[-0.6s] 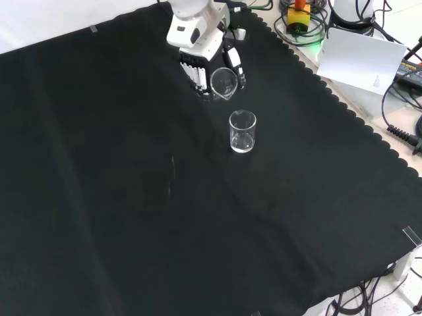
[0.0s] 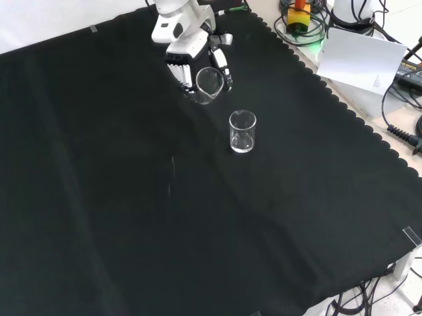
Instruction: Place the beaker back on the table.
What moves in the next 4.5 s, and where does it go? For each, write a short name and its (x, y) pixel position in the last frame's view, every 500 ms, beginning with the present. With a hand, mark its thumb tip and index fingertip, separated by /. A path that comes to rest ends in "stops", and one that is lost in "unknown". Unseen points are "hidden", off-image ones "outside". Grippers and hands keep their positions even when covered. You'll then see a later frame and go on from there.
clear glass beaker: (208, 86) (197, 96) (186, 107) (181, 120) (179, 125) (178, 129) (176, 131) (173, 132) (169, 132) (166, 133)
white five-fingered robot hand: (228, 89)/(193, 97) (218, 99)/(182, 107) (207, 109)/(171, 117) (201, 122)/(166, 131) (199, 126)/(165, 136) (199, 130)/(164, 139) (196, 132)/(161, 141) (194, 132)/(157, 140) (193, 128)/(149, 137) (191, 125)/(141, 134)

